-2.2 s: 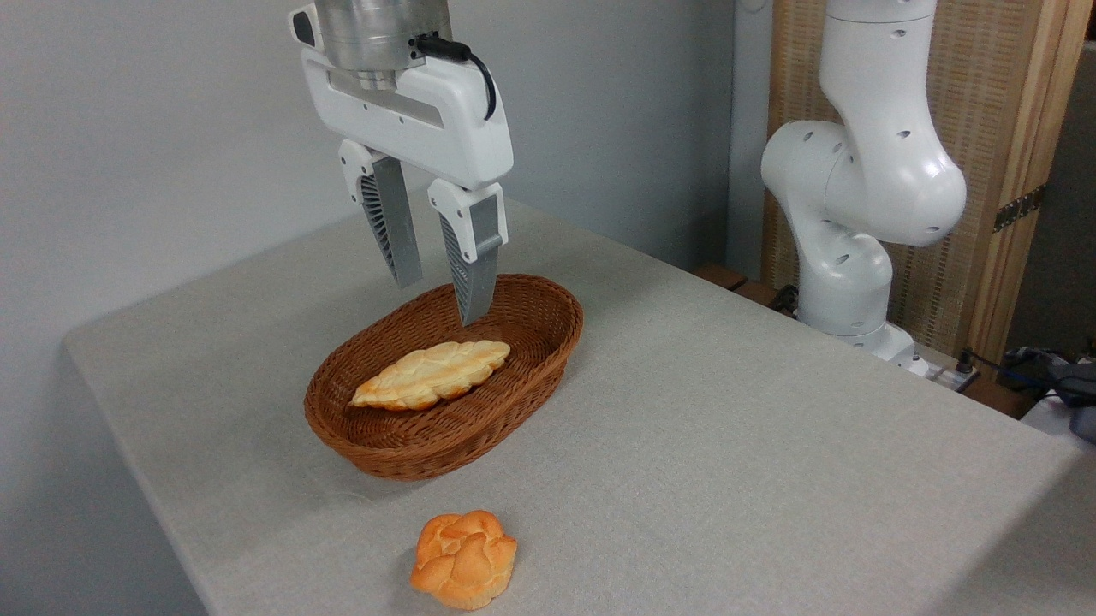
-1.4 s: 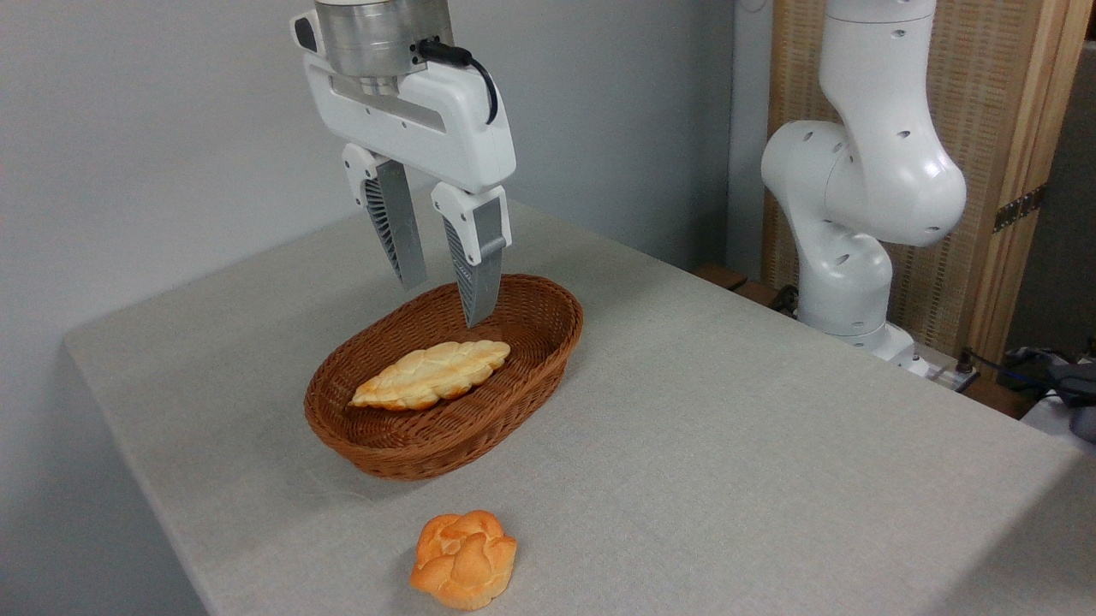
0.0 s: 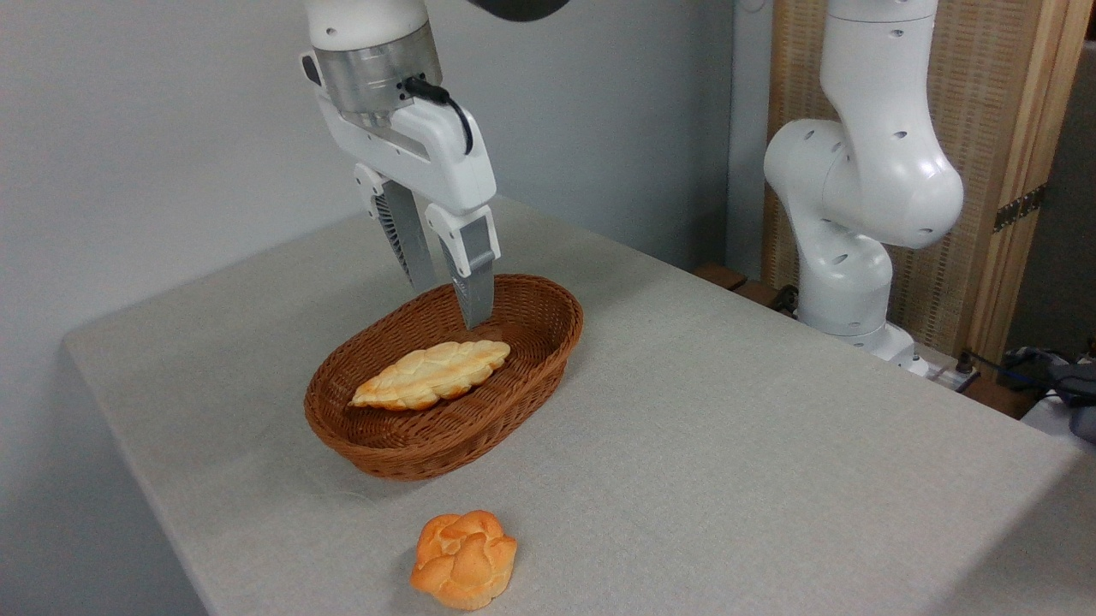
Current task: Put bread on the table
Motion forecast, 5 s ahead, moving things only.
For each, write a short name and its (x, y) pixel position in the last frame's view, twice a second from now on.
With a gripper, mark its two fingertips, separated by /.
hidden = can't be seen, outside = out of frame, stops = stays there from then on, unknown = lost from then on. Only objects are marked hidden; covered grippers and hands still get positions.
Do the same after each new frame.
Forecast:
long pale bread: (430, 375) (430, 375) (430, 375) (430, 375) (432, 376) (433, 375) (439, 365) (445, 355) (450, 346) (496, 335) (560, 334)
robot gripper: (423, 293)/(474, 327) (417, 320)/(467, 355) (411, 342)/(460, 379) (408, 345)/(457, 382) (420, 357)/(466, 392) (433, 361)/(474, 400) (441, 351)/(479, 386) (449, 342)/(483, 372) (457, 332)/(488, 358) (501, 319)/(536, 343) (560, 314)/(607, 339)

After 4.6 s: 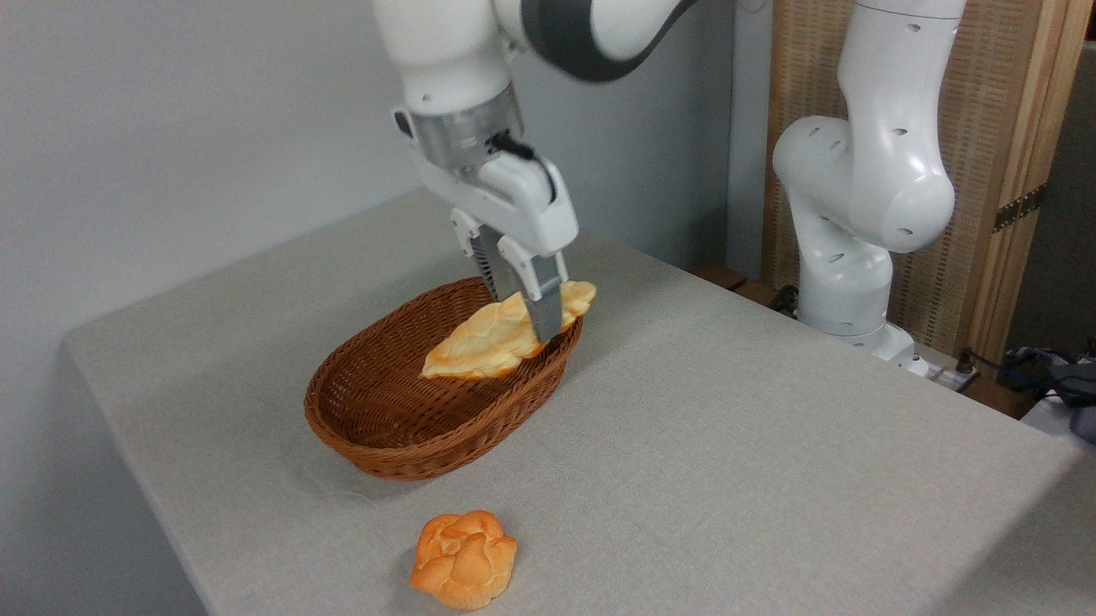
long pale bread: (507, 334) (574, 334) (594, 363) (688, 419) stops
robot gripper: (512, 317)/(548, 341) (572, 313)/(622, 339) (577, 320)/(641, 349) (572, 318)/(642, 346) (522, 299)/(598, 325) (461, 295)/(532, 325) (399, 290)/(467, 325) (390, 292)/(458, 328) (394, 296)/(464, 331) (400, 293)/(469, 329) (406, 286)/(475, 324)

